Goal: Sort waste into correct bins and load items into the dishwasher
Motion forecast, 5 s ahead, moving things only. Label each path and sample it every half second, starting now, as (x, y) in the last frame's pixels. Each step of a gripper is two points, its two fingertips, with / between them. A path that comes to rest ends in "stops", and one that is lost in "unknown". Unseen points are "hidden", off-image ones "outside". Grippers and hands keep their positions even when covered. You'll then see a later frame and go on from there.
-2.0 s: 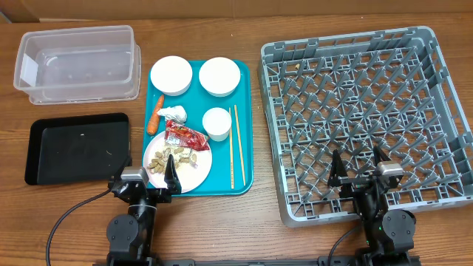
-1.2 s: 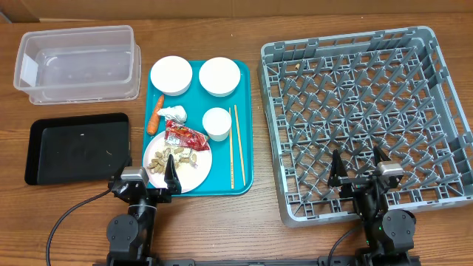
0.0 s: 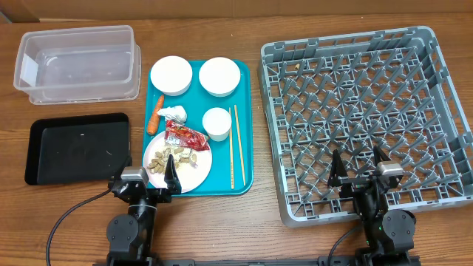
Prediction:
red snack wrapper: (186, 137) (186, 137) (186, 137) (186, 138) (187, 139) (188, 139) (185, 138) (168, 121) (127, 85) (111, 95) (112, 151)
robot's left gripper: (132, 157)/(170, 156) (132, 158)/(170, 156) (123, 151)/(163, 146) (125, 128)/(167, 122) (147, 136)/(179, 118) (169, 140)/(189, 122) (184, 134)/(184, 134) (165, 104)/(165, 104) (103, 57)/(104, 56) (98, 59)/(104, 53) (123, 112)/(134, 105)
robot's right gripper: (336, 151)/(375, 148) (336, 152)/(374, 148) (341, 140)/(381, 139) (333, 135)/(374, 136) (331, 135)/(371, 137) (331, 136)/(371, 137) (331, 136)/(371, 138) (331, 137)/(371, 138) stops

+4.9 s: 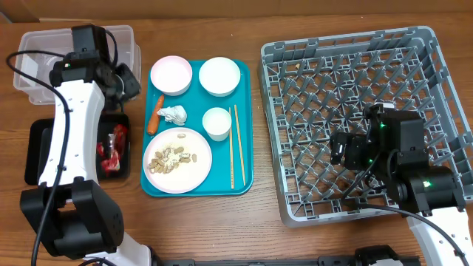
red snack wrapper: (112, 151) (112, 153) (112, 155) (113, 157) (112, 150) (105, 114) (100, 74) hidden (108, 75) stops
robot's left gripper: (123, 100)/(133, 93) (111, 141)/(126, 133) (103, 153)/(118, 145) (116, 151)/(124, 146) (121, 149)/(121, 149) (92, 75)/(92, 75) (89, 59)/(102, 50) (140, 117)/(154, 108) (163, 118)/(182, 112) (161, 116)/(180, 109) (172, 117)/(172, 117)

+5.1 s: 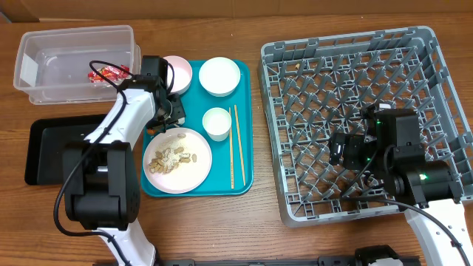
crumpled white napkin: (173, 115) (179, 112) (183, 109) (184, 109) hidden hidden (92, 77) stops
white cup: (217, 123) (217, 123) (217, 123) (217, 123) (217, 123) (217, 123) (217, 123) (217, 121) (219, 118) (231, 113) (258, 105)
robot's left gripper: (172, 119)/(172, 119) (162, 110)/(173, 107) (168, 113)/(183, 107) (179, 108)/(179, 108) (162, 90)/(162, 90) (90, 46)/(91, 46) (127, 80)/(138, 75) (192, 116)/(213, 114) (206, 121)/(206, 121) (236, 109)/(236, 109) (257, 102)/(257, 102)
robot's right gripper: (331, 142)/(370, 144) (331, 142)/(370, 144) (331, 142)/(370, 144) (331, 142)/(370, 144) (331, 142)/(370, 144) (331, 142)/(370, 144) (331, 142)/(370, 143) (331, 143)/(370, 145) (331, 143)/(370, 145) (316, 114)/(351, 113) (278, 125)/(290, 105)

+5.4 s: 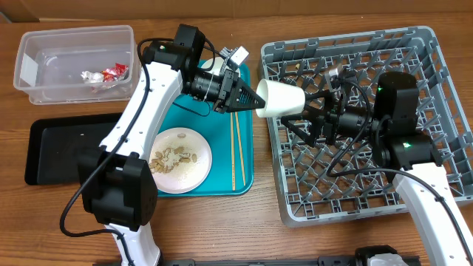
white cup: (280, 99) (282, 94) (284, 100) (310, 105) (336, 110) (372, 122) (428, 156) (418, 160) stops
robot's left gripper: (265, 104)/(265, 104) (268, 102)/(268, 102) (269, 105)/(269, 105) (268, 104)/(268, 104) (253, 111)/(260, 108) (162, 106)/(177, 103) (152, 107)/(168, 104) (150, 109)/(170, 105) (154, 103)/(177, 98) (205, 77)/(222, 76) (210, 90)/(223, 87)
robot's right gripper: (280, 120)/(295, 101) (277, 114)/(296, 97) (277, 116)/(286, 89) (279, 114)/(285, 97) (280, 113)/(289, 102) (383, 116)/(403, 128) (432, 145)/(451, 163) (417, 116)/(443, 144) (308, 106)/(336, 103) (301, 118)/(333, 117) (306, 121)/(341, 121)

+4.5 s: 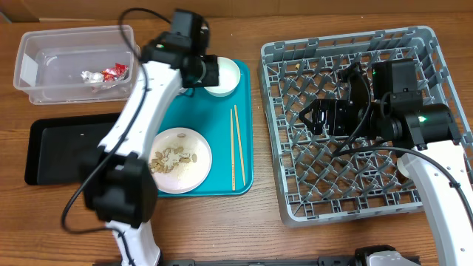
white bowl: (220, 76) (220, 76) (220, 76) (222, 84) (230, 89) (268, 110) (296, 120) (396, 60) (432, 67) (423, 79) (389, 88)
robot's left gripper: (202, 77)/(218, 75) (211, 89)/(224, 86) (204, 91)/(216, 84) (205, 95)/(208, 94) (202, 97)/(202, 97) (246, 115)/(246, 115) (275, 119)/(275, 119) (195, 96)/(207, 94) (175, 93)/(188, 89) stops
robot's right gripper: (300, 118)/(333, 117) (306, 121)/(341, 121) (307, 124)/(342, 124) (307, 125)/(342, 125) (311, 123)/(347, 123) (309, 113)/(334, 113) (318, 122)/(319, 122) (421, 74)/(421, 74) (448, 84)/(448, 84) (428, 93)/(428, 93) (387, 105)/(397, 107)

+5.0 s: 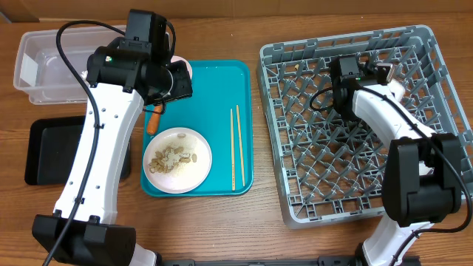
pale pink bowl: (171, 75) (171, 75) (171, 75) (171, 75) (171, 75) (173, 75) (181, 84) (213, 75) (372, 43) (394, 65) (373, 71)
robot's left gripper: (175, 92)/(189, 88) (166, 102)/(186, 96) (157, 98)/(176, 92) (82, 130)/(104, 112) (78, 136)/(100, 118) (79, 136)/(100, 118) (79, 136)/(100, 118) (78, 135)/(100, 117) (78, 134)/(100, 116) stops
robot's right gripper: (385, 106)/(397, 108) (352, 105)/(371, 110) (300, 110)/(323, 110) (213, 71)/(242, 60) (182, 73)/(205, 62) (188, 83)/(206, 76) (197, 84)/(202, 82) (239, 69)/(240, 69) (404, 44)/(404, 44) (405, 81)/(405, 81) (379, 81)/(380, 81)

